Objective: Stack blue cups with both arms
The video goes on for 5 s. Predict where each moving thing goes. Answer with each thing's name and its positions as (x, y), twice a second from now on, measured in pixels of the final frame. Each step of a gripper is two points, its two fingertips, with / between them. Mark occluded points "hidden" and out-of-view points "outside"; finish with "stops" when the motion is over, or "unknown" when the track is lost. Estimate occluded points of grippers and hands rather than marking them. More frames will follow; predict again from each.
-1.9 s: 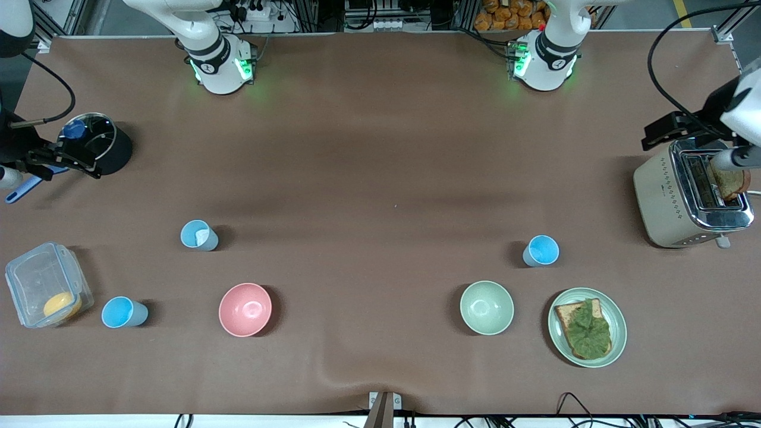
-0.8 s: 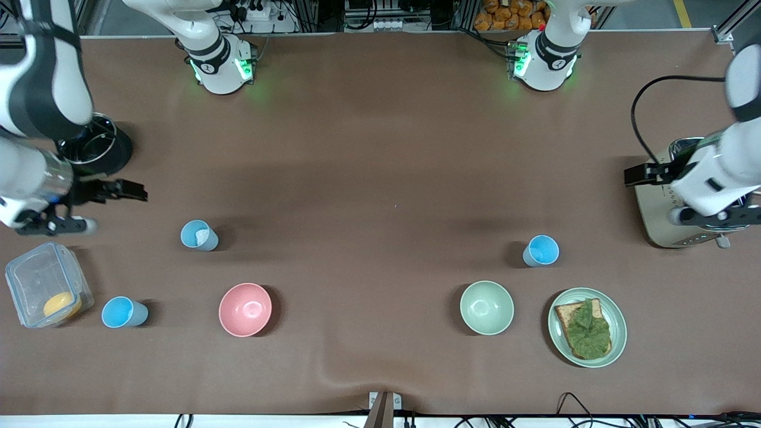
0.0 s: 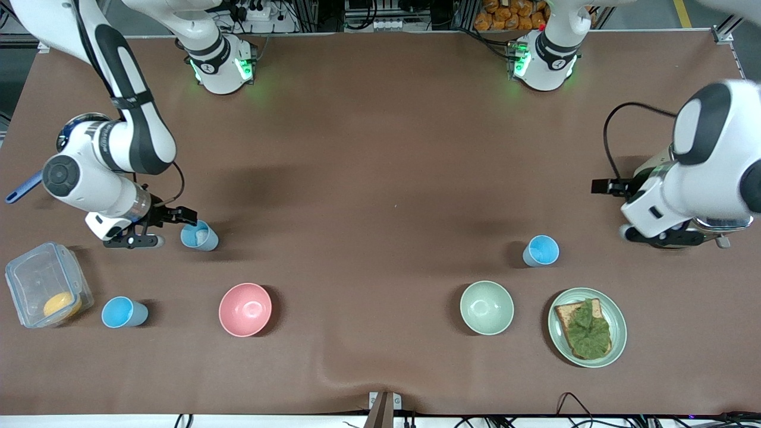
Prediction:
pale blue cup: (199, 235) (199, 235) (200, 233) (208, 218) (244, 201) (315, 188) (350, 189) (385, 189) stops
bright blue cup: (541, 251) (541, 251) (541, 251) (541, 251) (541, 251) (542, 252) (544, 254) (546, 257) (539, 254) (491, 236) (440, 214)
robot's left gripper: (598, 188)/(641, 190) (578, 209)/(616, 211) (569, 234)/(605, 236) (556, 242)/(589, 242) (549, 241)/(580, 241) (546, 249)/(577, 248) (546, 250)/(556, 249) (556, 255)/(557, 255) (567, 258)/(568, 258) (499, 234)/(500, 233) (433, 195)/(434, 195)
robot's right gripper: (161, 223)/(192, 222) (174, 233)/(200, 233) (186, 235)/(191, 235) (186, 228)/(187, 228) (234, 200)/(235, 200) (323, 187)/(325, 187) (369, 187)/(370, 187) (368, 191)/(379, 191) (339, 182)/(373, 183) (233, 190)/(272, 189) (99, 179)/(142, 175)

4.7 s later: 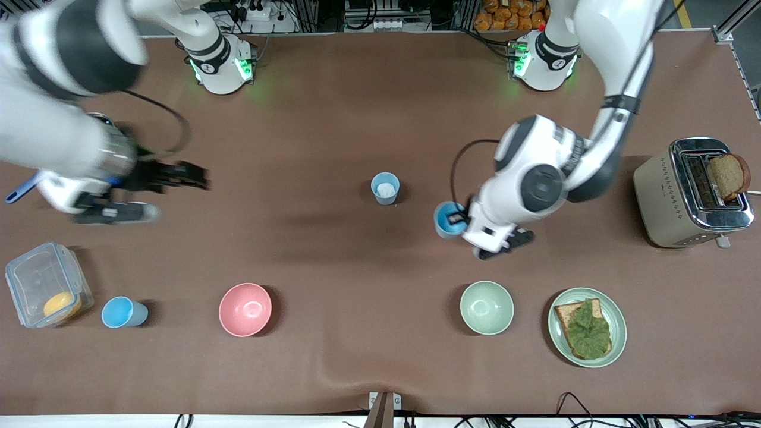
bright blue cup: (451, 220) (429, 209) (408, 197) (387, 186) stops
robot's left gripper: (460, 214)/(462, 214) (414, 179)/(415, 179) (401, 167)/(402, 167) (395, 174)/(413, 169) (395, 187)/(428, 176) (472, 234)/(507, 217) (582, 230)/(624, 217) (640, 157)/(689, 150) (624, 157)/(673, 154) stops
robot's right gripper: (164, 188)/(205, 185) (78, 171)/(124, 168) (74, 178)/(118, 175) (56, 179)/(100, 177) (54, 182)/(98, 179) (54, 176)/(98, 173) stops

